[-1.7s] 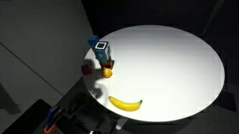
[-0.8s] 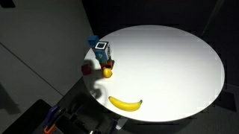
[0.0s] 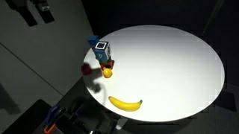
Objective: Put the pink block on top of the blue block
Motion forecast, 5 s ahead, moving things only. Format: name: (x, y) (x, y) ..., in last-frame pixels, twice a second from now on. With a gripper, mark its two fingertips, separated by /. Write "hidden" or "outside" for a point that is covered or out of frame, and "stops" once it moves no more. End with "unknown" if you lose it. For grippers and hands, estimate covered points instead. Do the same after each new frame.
gripper: (49, 23)/(34, 26) (60, 35)/(43, 34) (66, 40)/(48, 39) (68, 41)/(50, 40) (68, 41)/(50, 40) (68, 43)/(50, 42) (73, 43)/(56, 44) (79, 44)/(64, 44) (82, 47)/(68, 47) (82, 51)/(69, 52) (83, 55)/(71, 54)

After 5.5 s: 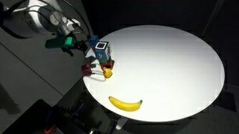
gripper: (86, 55)/(73, 56) (87, 55)/(75, 58) (88, 55)/(75, 58) (88, 56)/(75, 59) (88, 60)/(76, 63) (90, 61)/(78, 64) (90, 62)/(79, 66) (91, 64)/(79, 68) (90, 66)/(81, 69) (88, 66)/(82, 68) (88, 63)/(81, 65)

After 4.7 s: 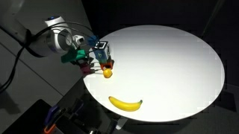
pink block: (85, 68) (84, 65) (83, 62) (82, 60) (80, 57) (80, 57) (80, 56) (80, 52) (80, 48) (77, 43) (76, 39)
gripper: (88, 65)/(81, 67) (88, 61)/(81, 63) (86, 60)/(79, 62) (85, 57)/(78, 59) (85, 55)/(77, 56) (85, 55)/(77, 56) (85, 55)/(77, 56) (85, 51)/(77, 53) (84, 45)/(76, 46) (82, 40)/(74, 42) (81, 36)/(73, 37)

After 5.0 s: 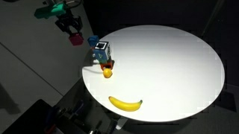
pink block: (76, 39) (78, 36) (81, 34) (84, 34) (86, 33) (88, 34) (89, 34) (90, 35) stops
gripper: (81, 36)/(73, 37) (83, 32)/(76, 33) (86, 31)/(79, 32) (88, 31)/(81, 32) (91, 30)/(84, 31) (92, 30)/(85, 31) (93, 31)/(86, 32) (94, 32)/(87, 32) (96, 30)/(85, 31) (94, 27)/(82, 28) (92, 23)/(80, 24)

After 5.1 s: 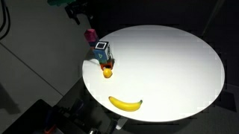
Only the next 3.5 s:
gripper: (92, 23)/(80, 24) (91, 26)/(78, 27) (88, 30)/(75, 30) (87, 34)/(74, 33) (86, 32)/(72, 31) (83, 28)/(70, 27) (77, 25)/(63, 24) (74, 26)/(58, 24)

